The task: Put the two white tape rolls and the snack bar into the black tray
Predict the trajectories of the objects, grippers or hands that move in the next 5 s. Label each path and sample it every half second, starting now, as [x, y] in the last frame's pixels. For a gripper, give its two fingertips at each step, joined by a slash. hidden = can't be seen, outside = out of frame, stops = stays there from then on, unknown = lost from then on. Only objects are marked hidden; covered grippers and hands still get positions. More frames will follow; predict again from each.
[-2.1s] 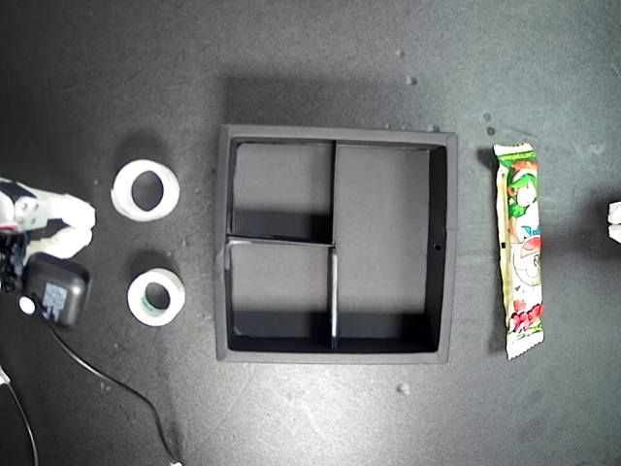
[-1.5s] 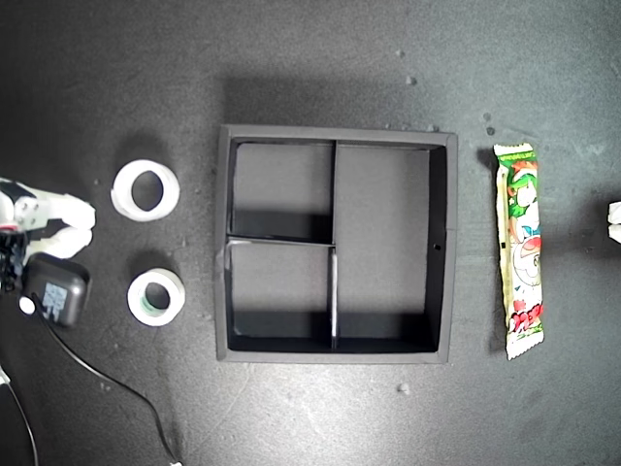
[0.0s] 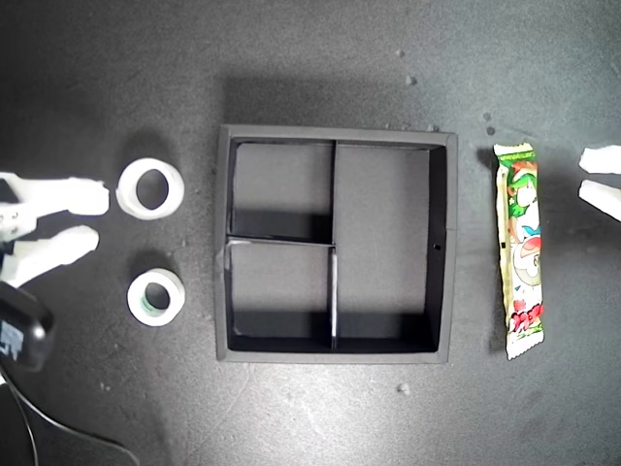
large white tape roll: [150, 188] [151, 188] [151, 188] [151, 188] [153, 188] [146, 179] [142, 176] [142, 176] [142, 175] [146, 170] [141, 178]
left gripper: [108, 200]/[97, 237] [120, 207]/[107, 229] [133, 214]/[116, 220] [140, 219]/[125, 218] [158, 208]/[140, 215] [153, 196]/[134, 205] [152, 195]/[127, 206] [152, 186]/[123, 203] [150, 176]/[118, 200] [148, 177]/[120, 196] [137, 188]/[121, 200]
right gripper: [581, 161]/[580, 190] [554, 187]/[560, 202] [527, 212]/[540, 213] [516, 221]/[531, 221] [497, 224]/[525, 232] [490, 233]/[528, 242] [491, 238]/[533, 247] [490, 240]/[536, 249] [489, 243]/[538, 251] [493, 231]/[543, 243] [501, 214]/[549, 232]

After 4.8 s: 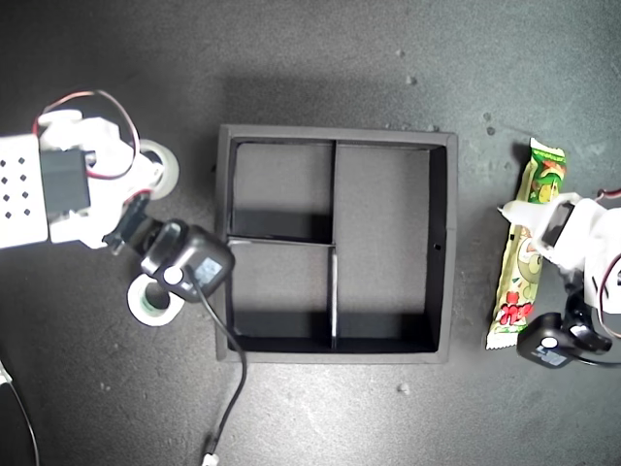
large white tape roll: [146, 170] [133, 191] [146, 189] [215, 198] [259, 202] [264, 201] [267, 200] stops
green wrapped snack bar: [526, 246] [530, 249] [537, 264] [460, 283] [410, 298] [398, 296] [381, 282] [367, 270] stops
left gripper: [144, 179]/[125, 192] [127, 201]/[115, 212] [146, 201]/[130, 212] [217, 208]/[200, 220] [263, 211]/[244, 224] [260, 214]/[239, 228] [235, 225]/[214, 237] [174, 241]/[150, 253] [127, 309]/[104, 318] [152, 308]/[127, 322] [157, 301]/[130, 322]
right gripper: [498, 209]/[548, 228] [506, 221]/[549, 237] [509, 233]/[556, 249] [423, 262]/[479, 273] [366, 282]/[430, 289] [372, 282]/[436, 287] [402, 268]/[458, 276] [458, 249]/[504, 259] [602, 243]/[611, 266] [606, 252]/[611, 274] [602, 251]/[608, 272]

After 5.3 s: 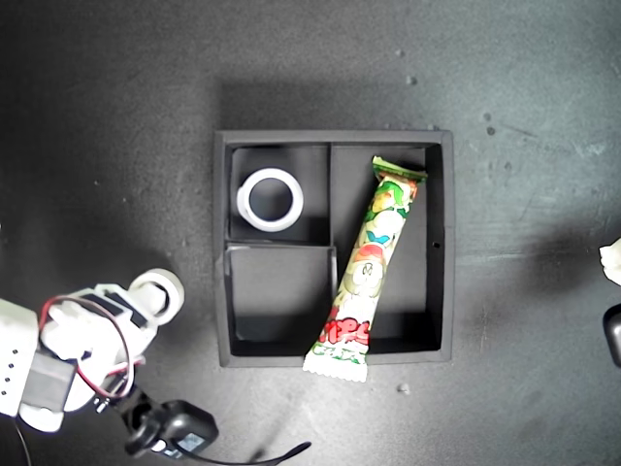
small white tape roll: [155, 297] [174, 311] [243, 349] [276, 310] [269, 303] [262, 306] stops
left gripper: [159, 297]/[132, 322] [170, 318]/[156, 331] [239, 351]/[223, 368] [271, 316]/[257, 330] [270, 309]/[250, 329] [206, 289]/[186, 310] [105, 248]/[96, 267] [96, 237]/[93, 256] [109, 239]/[106, 256] [101, 236]/[100, 253] [92, 229]/[90, 244]
right gripper: [600, 250]/[605, 271] [594, 253]/[599, 272] [586, 255]/[591, 274] [582, 257]/[587, 275] [581, 255]/[586, 273] [581, 253]/[585, 272] outside [602, 228]/[603, 246] [585, 225]/[584, 242] [599, 215]/[599, 230] [610, 203]/[610, 217]

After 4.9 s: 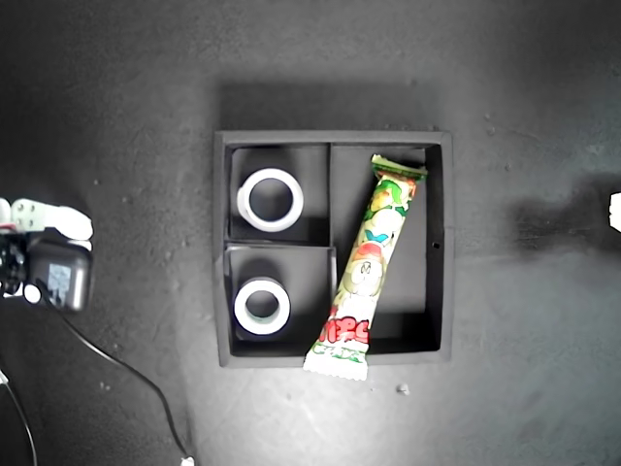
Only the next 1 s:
right gripper: [610, 206]/[610, 219] [608, 192]/[610, 206] [608, 195]/[610, 208]

